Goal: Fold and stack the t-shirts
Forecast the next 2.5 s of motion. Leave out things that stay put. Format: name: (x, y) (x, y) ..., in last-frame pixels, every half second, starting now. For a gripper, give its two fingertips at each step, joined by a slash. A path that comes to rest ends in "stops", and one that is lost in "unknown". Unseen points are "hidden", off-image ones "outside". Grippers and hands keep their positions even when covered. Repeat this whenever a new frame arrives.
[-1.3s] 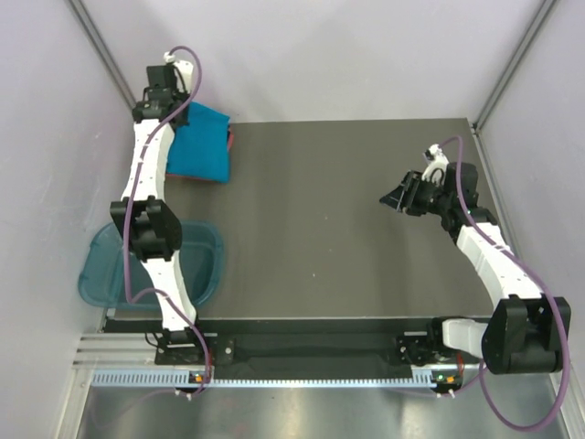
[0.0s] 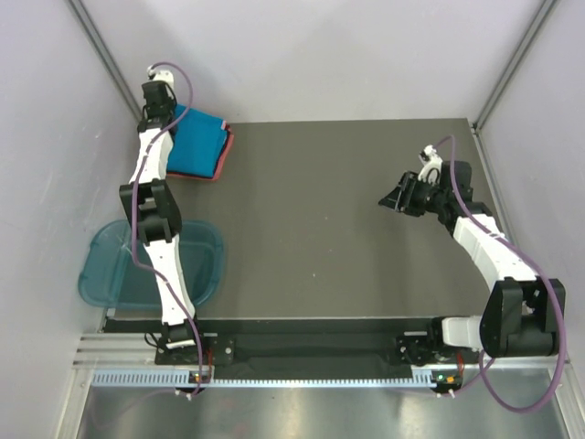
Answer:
robot's left gripper: (158, 118)/(158, 118) (159, 119)/(160, 119) (150, 123)/(173, 117) (253, 154)/(280, 154) (303, 208)/(324, 216) (297, 200)/(318, 210)
robot's right gripper: (380, 202)/(389, 205) (382, 202)/(391, 204) (385, 199)/(395, 201) (383, 190)/(408, 194) (392, 207)/(419, 206) (394, 209)/(420, 208)

